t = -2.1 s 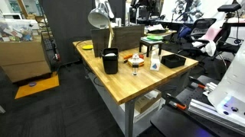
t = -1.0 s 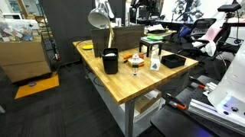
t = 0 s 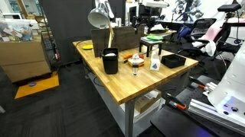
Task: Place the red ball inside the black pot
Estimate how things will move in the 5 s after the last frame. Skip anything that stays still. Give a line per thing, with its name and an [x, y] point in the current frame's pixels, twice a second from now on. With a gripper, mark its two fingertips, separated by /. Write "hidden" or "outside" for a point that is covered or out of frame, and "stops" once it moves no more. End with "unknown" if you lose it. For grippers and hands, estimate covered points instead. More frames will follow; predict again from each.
gripper: [148, 34]/[137, 34] [148, 33]/[137, 33] [149, 37]/[138, 37] [148, 38]/[138, 39] [148, 38]/[137, 38] [150, 39]/[139, 39] [152, 42]/[142, 42] [152, 42]/[142, 42] [150, 45]/[140, 45] [148, 46]/[138, 46] [148, 46]/[139, 46]

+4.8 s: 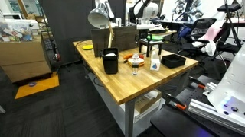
red ball: [141, 57] [141, 57] [141, 57] [141, 57] [141, 57] [141, 57] [141, 57] [142, 56] [144, 52] [151, 51] [161, 54]
gripper: [148, 46]/[138, 46] [148, 48]/[139, 47] [147, 50]/[139, 51] [147, 50]/[139, 51] [146, 54]/[138, 54] [145, 55]/[138, 55] [144, 57]/[139, 57] [144, 56]/[140, 56] [144, 52]/[140, 51] [153, 51]/[149, 50] [163, 53]/[159, 52]

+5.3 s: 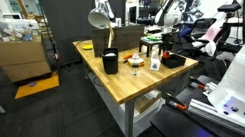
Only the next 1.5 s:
red ball: [166, 55] [170, 57] [172, 61] [172, 61]
gripper: [168, 55]/[164, 54] [172, 56]/[169, 55] [174, 56]/[171, 55] [173, 55]/[169, 54]

